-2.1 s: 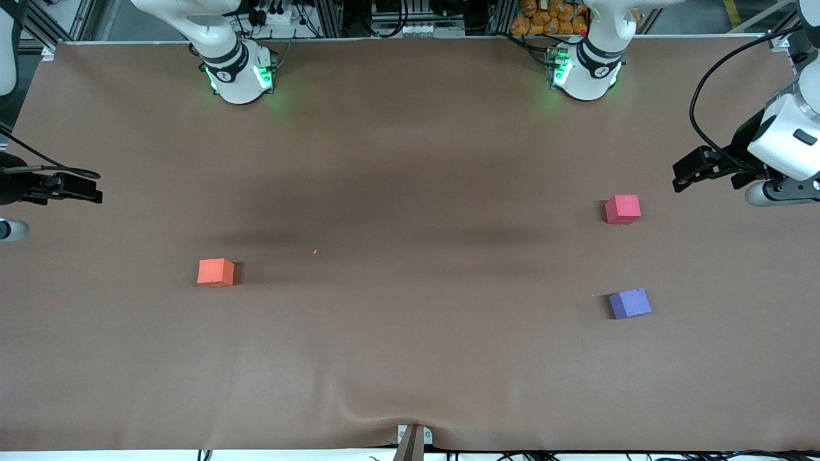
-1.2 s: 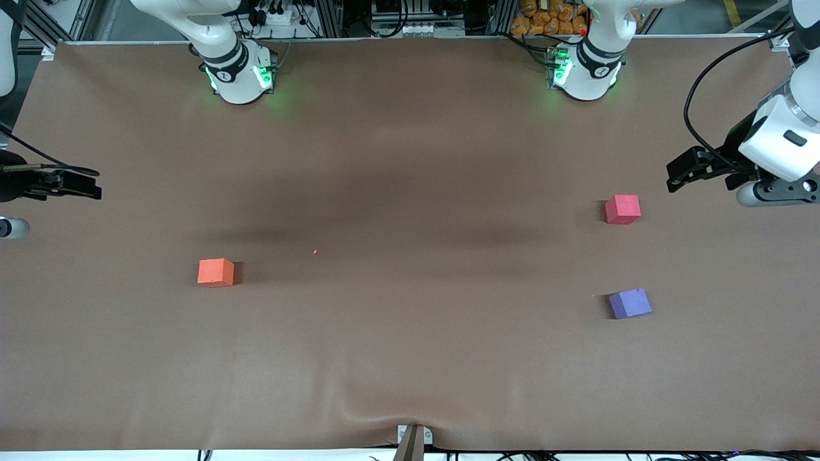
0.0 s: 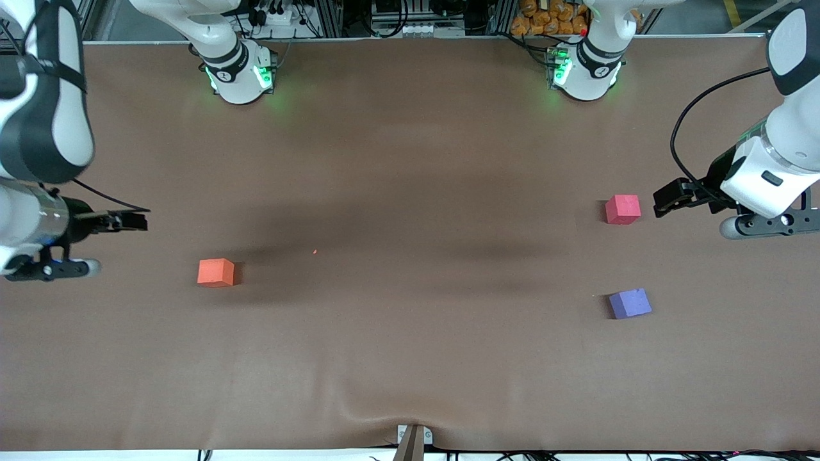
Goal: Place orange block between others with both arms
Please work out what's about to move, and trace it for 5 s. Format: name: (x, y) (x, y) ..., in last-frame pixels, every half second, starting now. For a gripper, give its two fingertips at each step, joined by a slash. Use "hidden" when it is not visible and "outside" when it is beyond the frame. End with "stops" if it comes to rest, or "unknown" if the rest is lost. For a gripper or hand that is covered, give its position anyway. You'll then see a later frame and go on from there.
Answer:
orange block: (215, 273) (215, 273) (215, 273) (215, 273) (215, 273) (218, 274) (230, 278) (293, 270) (342, 253) (384, 235) (393, 229)
robot's left gripper: (658, 213)/(709, 209) (658, 214)/(708, 209) (657, 219)/(707, 214) (651, 226)/(699, 221) (641, 233)/(688, 228) (645, 238)/(692, 233) (644, 227)/(691, 223) (641, 226)/(689, 222) (640, 226)/(686, 222) (636, 228)/(682, 223) (628, 228)/(674, 224)
robot's right gripper: (100, 229)/(145, 226) (134, 255)/(174, 252) (170, 276)/(205, 273) (185, 282)/(219, 278) (197, 277)/(229, 274) (206, 277)/(230, 275) (217, 283)/(237, 280) (281, 277)/(301, 276) (339, 257)/(359, 255) (377, 237)/(397, 237) (380, 233)/(407, 232)

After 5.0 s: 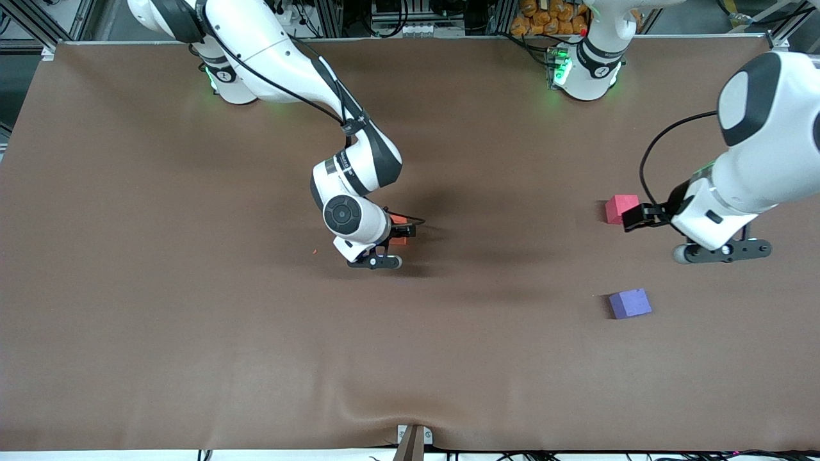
robot's left gripper: (626, 228)/(672, 224) (580, 235)/(624, 230) (541, 235)/(584, 231) (524, 236)/(566, 232) (449, 231)/(488, 227) (405, 226)/(441, 226) (377, 228)/(412, 228) (376, 228)/(409, 229) (383, 233)/(404, 231) (435, 264)/(458, 256) (537, 274)/(559, 267)
robot's right gripper: (379, 233)/(407, 233) (368, 240)/(400, 241) (316, 226)/(352, 228) (241, 210)/(283, 213) (153, 214)/(197, 214) (102, 221)/(150, 217) (74, 220)/(123, 218) (63, 219)/(112, 218) (59, 216)/(108, 215) (66, 215)/(114, 214) (71, 216)/(118, 214)

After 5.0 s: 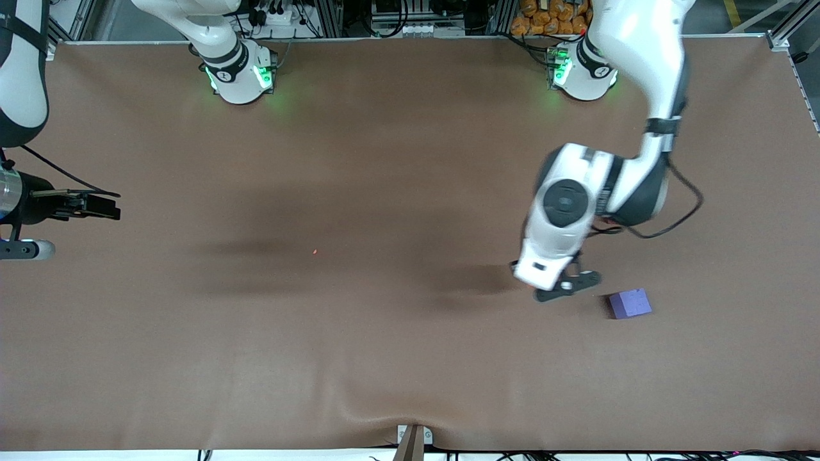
robot's left gripper: (529, 275)/(551, 268) (599, 255)/(621, 252) (618, 256)/(639, 254) (618, 257)/(638, 257) (615, 258)/(636, 258) (616, 260)/(652, 259) (657, 244)/(697, 239) (693, 223)/(730, 209) (709, 191)/(755, 183) (729, 176)/(782, 176) (717, 171)/(772, 172)

